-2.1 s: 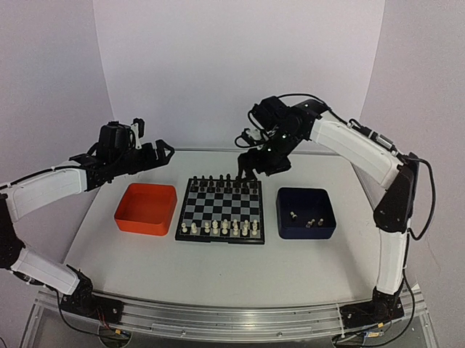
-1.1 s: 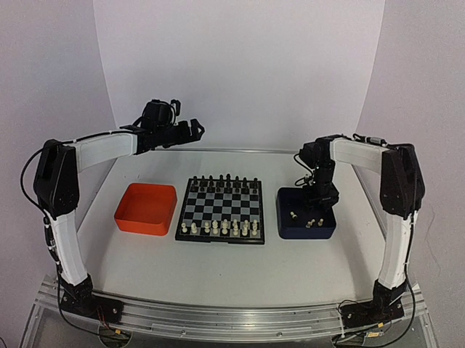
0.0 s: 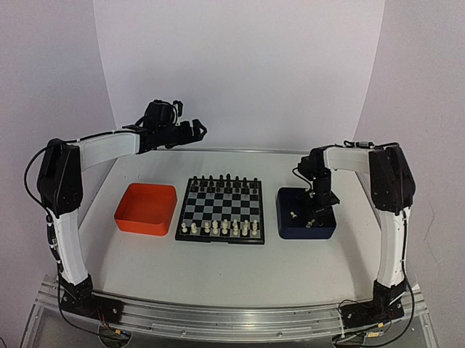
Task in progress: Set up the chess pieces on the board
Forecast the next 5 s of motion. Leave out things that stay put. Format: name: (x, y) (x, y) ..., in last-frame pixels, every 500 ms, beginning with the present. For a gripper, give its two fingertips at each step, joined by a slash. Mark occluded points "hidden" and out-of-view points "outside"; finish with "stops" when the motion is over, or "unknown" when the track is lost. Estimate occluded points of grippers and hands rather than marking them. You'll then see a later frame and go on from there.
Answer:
white pawn: (320, 223) (306, 194) (245, 191) (229, 206) (220, 214) (219, 217) (218, 219) stops
robot's left gripper: (183, 138)/(204, 131) (179, 145)/(201, 138) (158, 156)/(181, 147) (153, 156)/(176, 147) (151, 163)/(174, 154) (149, 164)/(173, 154) stops
robot's right gripper: (322, 222)/(322, 222) (316, 197)/(316, 197) (252, 188)/(252, 188) (231, 205)/(231, 205) (223, 214)/(223, 214) (219, 218)/(220, 217) (219, 220)/(219, 219) (218, 222)/(218, 220) (217, 223)/(218, 219) (215, 223)/(219, 216) (215, 195)/(223, 183)

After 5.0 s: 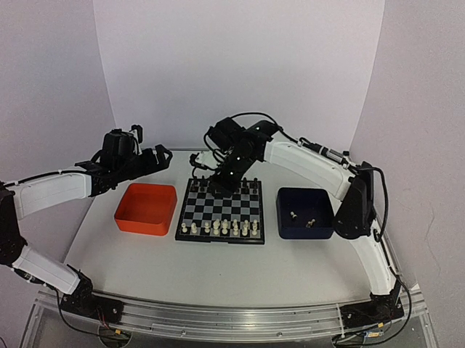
white pawn: (294, 215) (294, 215) (294, 215) (294, 215) (294, 215) (294, 215) (299, 204) (273, 184) (253, 174) (247, 172) (240, 170)
robot's left gripper: (147, 164)/(170, 155) (155, 151)/(179, 143) (163, 133)/(187, 125) (165, 132)/(189, 124) (166, 132)/(190, 124) (167, 136)/(190, 128) (166, 136)/(189, 127) (216, 151)/(232, 145) (234, 168)/(243, 164) (241, 170)/(246, 168) (241, 169)/(242, 169)
robot's right gripper: (215, 195)/(223, 183) (287, 178)/(309, 169) (299, 204)/(321, 198) (295, 211)/(310, 209) (291, 216)/(301, 213) (292, 218)/(296, 217) (300, 214)/(301, 213) (281, 176)/(282, 176) (249, 176)/(250, 176) (244, 175)/(244, 175) (240, 178)/(245, 170)

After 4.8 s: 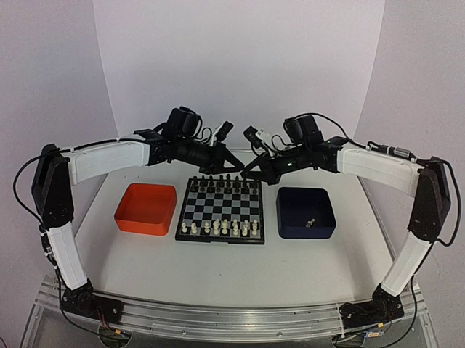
white pawn: (243, 170) (223, 181) (200, 202) (202, 211) (204, 218) stops
robot's left gripper: (242, 169)/(242, 169) (215, 179)/(216, 178) (197, 199)/(198, 199) (202, 209)/(203, 209) (205, 215)/(206, 215) (205, 219)/(206, 219) (202, 219)/(207, 220) (198, 216)/(209, 218) (194, 159)/(223, 160) (175, 140)/(200, 133) (170, 134)/(193, 125)
robot's right gripper: (243, 174)/(243, 174) (249, 190)/(264, 179) (271, 190)/(293, 181) (278, 191)/(301, 183) (279, 191)/(302, 183) (279, 191)/(303, 182) (280, 190)/(303, 182) (280, 190)/(305, 181) (293, 187)/(319, 184) (300, 207)/(322, 206) (305, 221)/(325, 217)

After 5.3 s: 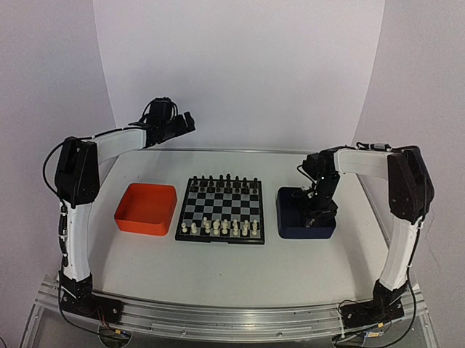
white pawn: (312, 222) (309, 221) (306, 220) (303, 220) (295, 198) (261, 176) (218, 201) (199, 211) (196, 215) (196, 218) (195, 219)
white pawn: (308, 224) (304, 221) (300, 219) (295, 215) (299, 212) (298, 213) (297, 214) (298, 214) hidden hidden hidden
robot's left gripper: (171, 131)/(193, 122) (171, 133)/(192, 123) (171, 133)/(192, 124) (172, 138)/(193, 129) (181, 136)/(201, 130) (177, 152)/(199, 145) (152, 168)/(176, 160) (147, 178)/(171, 170) (146, 179)/(171, 171) (146, 179)/(171, 172) (146, 182)/(170, 175)
robot's right gripper: (303, 227)/(319, 224) (303, 230)/(314, 229) (306, 226)/(309, 226) (302, 217)/(303, 217) (298, 195)/(298, 195) (250, 172)/(251, 172) (210, 199)/(210, 199) (197, 210)/(198, 210) (196, 213)/(196, 213) (197, 217)/(197, 216) (196, 220)/(197, 220)

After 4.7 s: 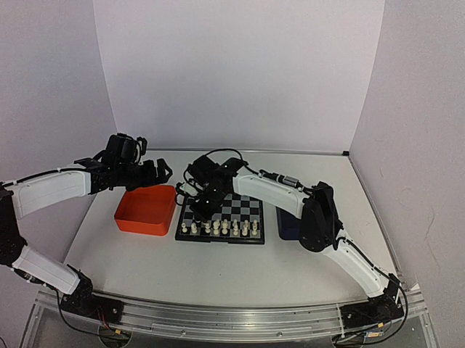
robot's left gripper: (146, 179)/(171, 173) (146, 182)/(170, 176) (146, 182)/(170, 176) (146, 182)/(171, 176) (149, 177)/(173, 170) (164, 151)/(188, 144) (178, 144)/(201, 136) (178, 150)/(200, 141) (174, 160)/(196, 151) (180, 152)/(202, 143) (181, 158)/(203, 149)
robot's right gripper: (198, 219)/(198, 218) (196, 220)/(197, 220) (196, 222)/(199, 218) (193, 219)/(197, 214) (196, 183)/(214, 168) (292, 176)/(313, 170) (295, 206)/(308, 202) (297, 217)/(306, 213) (300, 218)/(300, 218) (301, 201)/(306, 198) (295, 225)/(305, 219)

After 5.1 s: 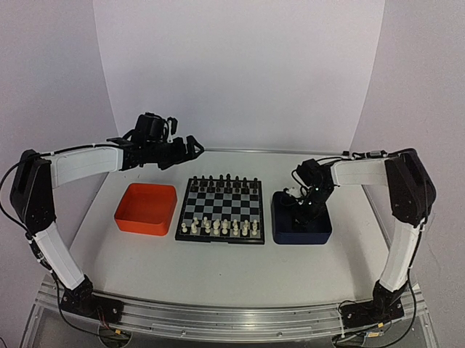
white pawn: (296, 221) (297, 213) (298, 202) (288, 185) (274, 167) (264, 156) (262, 155) (261, 152) (252, 168) (236, 200) (227, 217)
robot's left gripper: (180, 159)/(202, 150) (180, 160)/(202, 151) (180, 164)/(202, 154) (214, 158)/(233, 155) (245, 154)/(262, 157) (252, 159)/(265, 162) (255, 158)/(264, 159) (257, 156)/(262, 157) (258, 156)/(258, 156) (249, 158)/(249, 158) (208, 170)/(235, 167)
robot's right gripper: (294, 227)/(304, 221) (294, 221)/(300, 217) (294, 212)/(295, 211) (298, 157)/(300, 158) (269, 158)/(270, 160) (264, 154)/(265, 155) (261, 153)/(262, 155) (260, 150)/(260, 152) (258, 147)/(259, 150) (254, 154)/(255, 161) (266, 158)/(274, 169)

